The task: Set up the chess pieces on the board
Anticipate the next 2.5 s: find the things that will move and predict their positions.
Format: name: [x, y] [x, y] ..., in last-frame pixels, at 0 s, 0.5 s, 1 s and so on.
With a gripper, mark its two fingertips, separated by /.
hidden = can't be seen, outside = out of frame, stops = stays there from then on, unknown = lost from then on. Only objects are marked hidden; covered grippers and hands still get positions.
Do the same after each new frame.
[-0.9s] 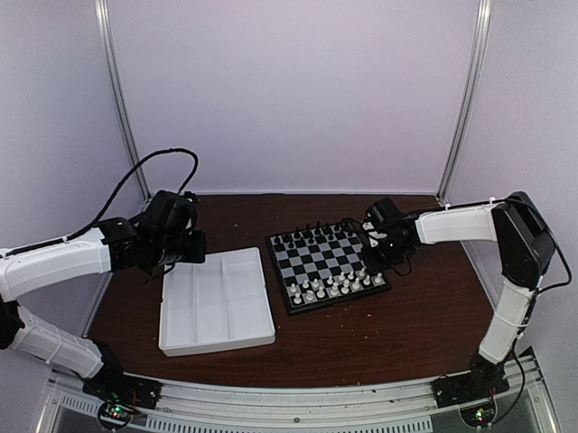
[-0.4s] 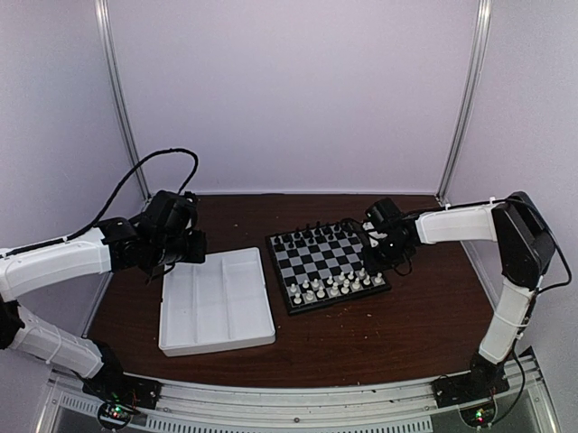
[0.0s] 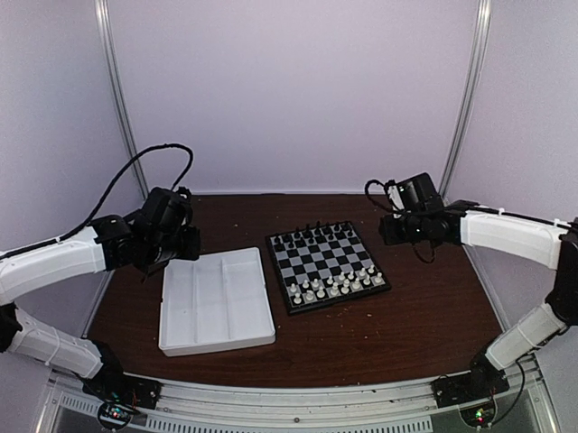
robot's left gripper: [187, 238]/[197, 239] [141, 224]/[178, 226] [138, 238]/[172, 248] [126, 252]/[156, 259] [140, 248]/[169, 255] [140, 249]/[169, 255]
robot's right gripper: [380, 230]/[394, 228] [415, 212]/[451, 212] [434, 226]/[466, 224] [431, 241]/[461, 241] [425, 237]/[455, 235] [425, 237]/[455, 235]

